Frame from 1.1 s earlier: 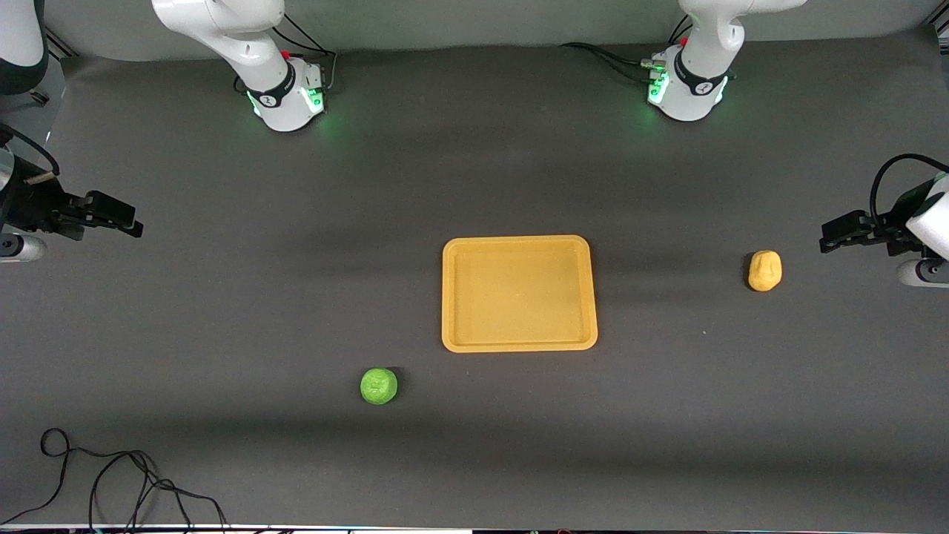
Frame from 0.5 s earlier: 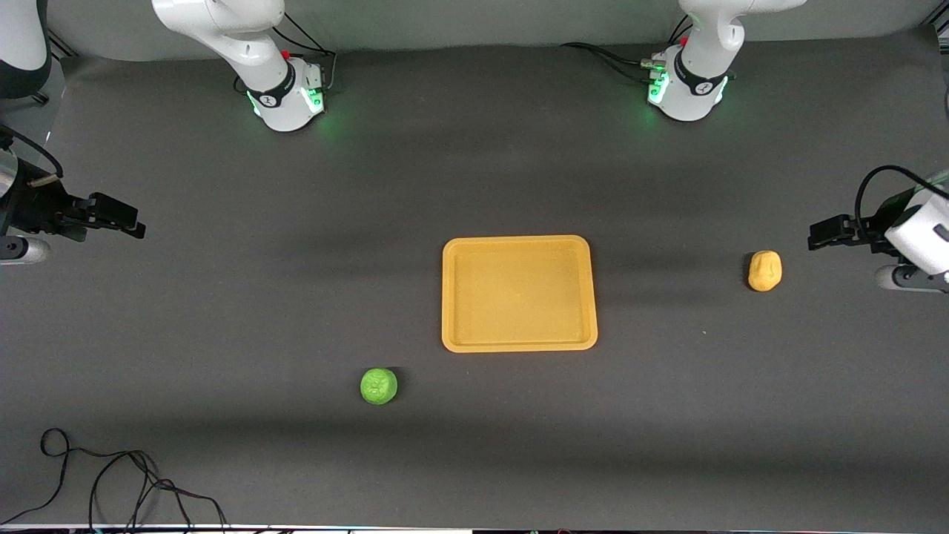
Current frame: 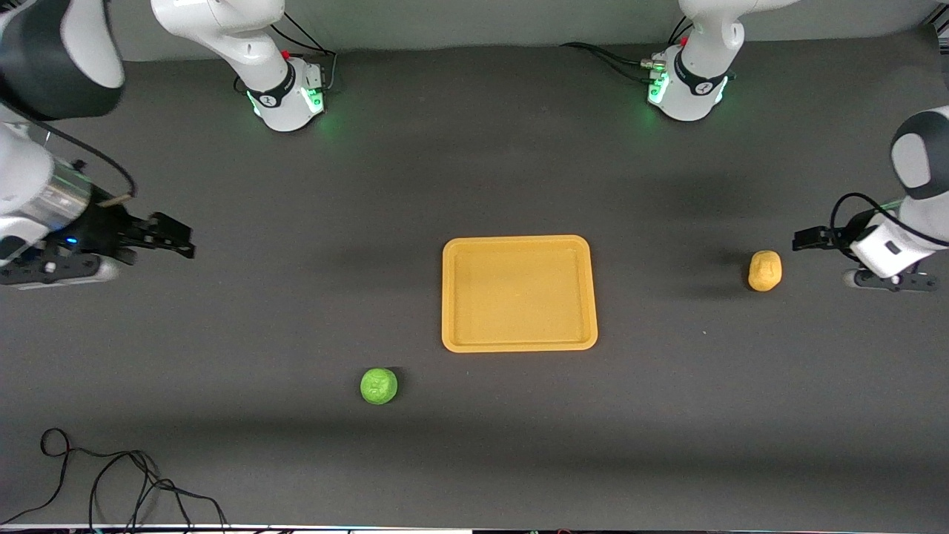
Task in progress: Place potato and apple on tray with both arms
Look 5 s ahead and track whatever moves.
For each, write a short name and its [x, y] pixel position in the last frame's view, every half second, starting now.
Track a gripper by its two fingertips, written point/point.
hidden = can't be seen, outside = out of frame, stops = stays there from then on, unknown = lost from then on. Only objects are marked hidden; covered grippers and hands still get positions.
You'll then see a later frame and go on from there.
green apple: [378, 386] [378, 386] [378, 386] [378, 386] [373, 386] [368, 387] [374, 364] [394, 315] [414, 265] [424, 240] hidden
yellow potato: [765, 270] [765, 270] [762, 273] [762, 279] [688, 281] [614, 284] [575, 285] stops
robot's left gripper: [796, 246]/[842, 249] [747, 242]/[782, 248] [748, 259]/[778, 265] [754, 271]/[776, 274] [683, 278]/[707, 277] [588, 277]/[611, 274] [558, 280]/[580, 277] [555, 286]/[593, 280] [690, 266]/[736, 263] [799, 241]/[852, 240] [816, 215]/[875, 215]
robot's right gripper: [139, 260]/[192, 254] [272, 291]/[326, 290] [317, 348]/[366, 348] [349, 379]/[391, 381] [359, 386]/[396, 387] [362, 392]/[390, 393] [329, 362]/[361, 364] [300, 292]/[333, 293] [355, 250]/[387, 252] [469, 237]/[500, 243] [496, 274]/[523, 281]

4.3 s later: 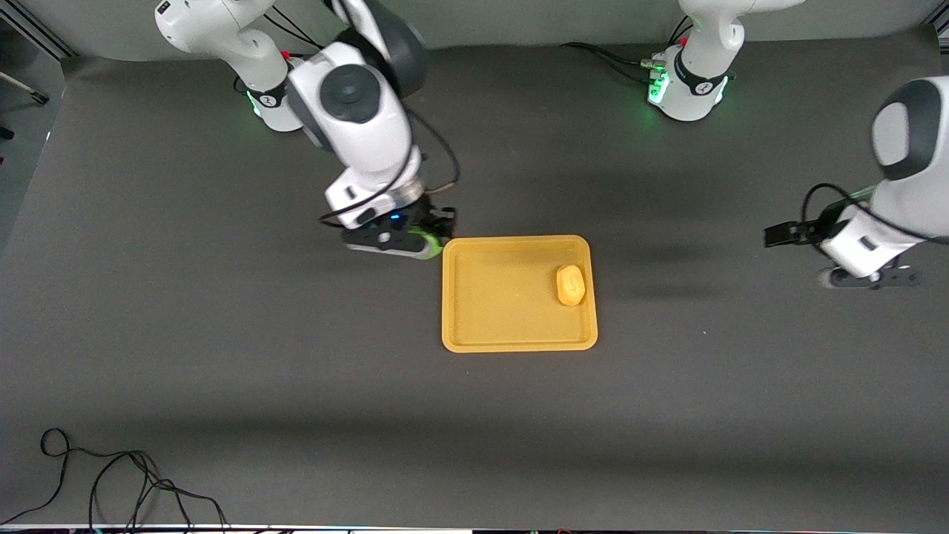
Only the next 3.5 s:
green apple: [424, 240] hidden hidden hidden hidden [509, 291] stops
robot's left gripper: [770, 242]/[821, 241] [804, 233]/[861, 233] [808, 204]/[866, 205] [811, 191]/[871, 193] [818, 189]/[878, 192] stops
robot's right gripper: [411, 238]/[444, 242] [491, 255]/[521, 262] [497, 285]/[524, 291] [493, 290]/[525, 297] [480, 270]/[524, 282] [363, 240]/[416, 250] [181, 236]/[236, 238] [86, 243]/[140, 242]

